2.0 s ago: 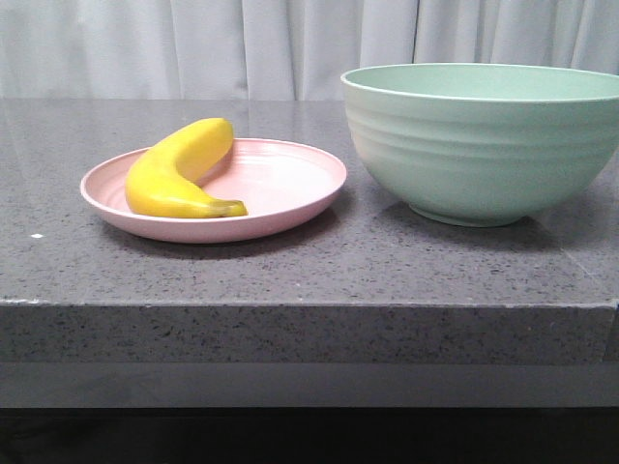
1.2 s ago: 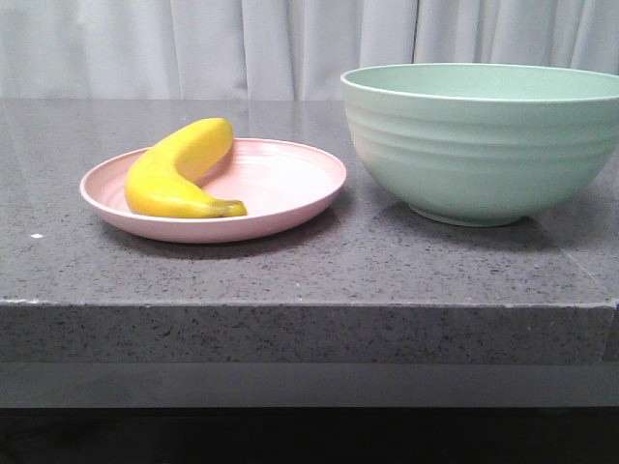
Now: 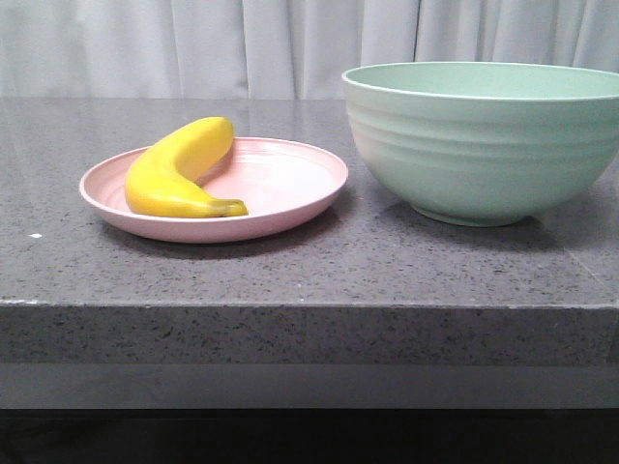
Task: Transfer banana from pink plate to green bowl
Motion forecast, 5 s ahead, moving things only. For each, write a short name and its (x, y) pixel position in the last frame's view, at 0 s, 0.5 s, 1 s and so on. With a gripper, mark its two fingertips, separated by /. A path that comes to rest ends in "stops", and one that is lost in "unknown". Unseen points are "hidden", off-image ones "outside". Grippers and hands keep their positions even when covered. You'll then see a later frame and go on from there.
yellow banana: (178, 170) (178, 170) (178, 170) (178, 170) (178, 170) (176, 169) (176, 173) (195, 81) hidden hidden hidden
robot's left gripper: outside outside outside outside (124, 164)/(189, 173) (155, 225)/(219, 231) (173, 231)/(210, 235) (204, 166)/(233, 167) (267, 29)/(303, 22) (320, 25)/(362, 14) (319, 26)/(361, 16)

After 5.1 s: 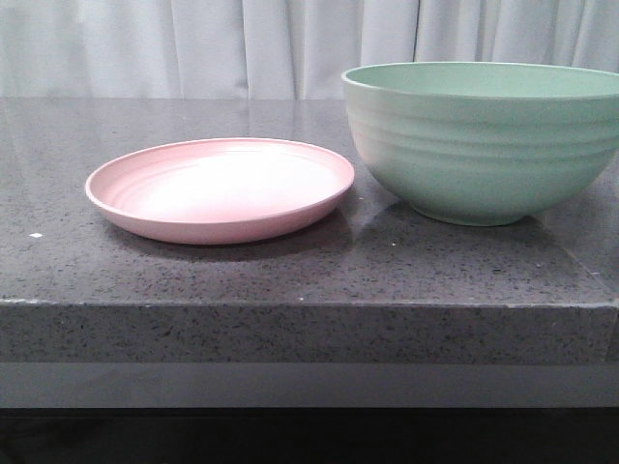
yellow banana: hidden hidden (441, 5) (453, 69) (447, 89) (440, 98) (443, 101) stops
robot's left gripper: (319, 24)/(361, 14) (304, 25)/(380, 6) (299, 26)/(388, 3) (300, 26)/(389, 3) (300, 26)/(389, 3) (310, 16)/outside outside outside outside outside outside
robot's right gripper: outside outside outside (489, 47)/(520, 59) (483, 51)/(517, 65) outside outside outside outside outside outside

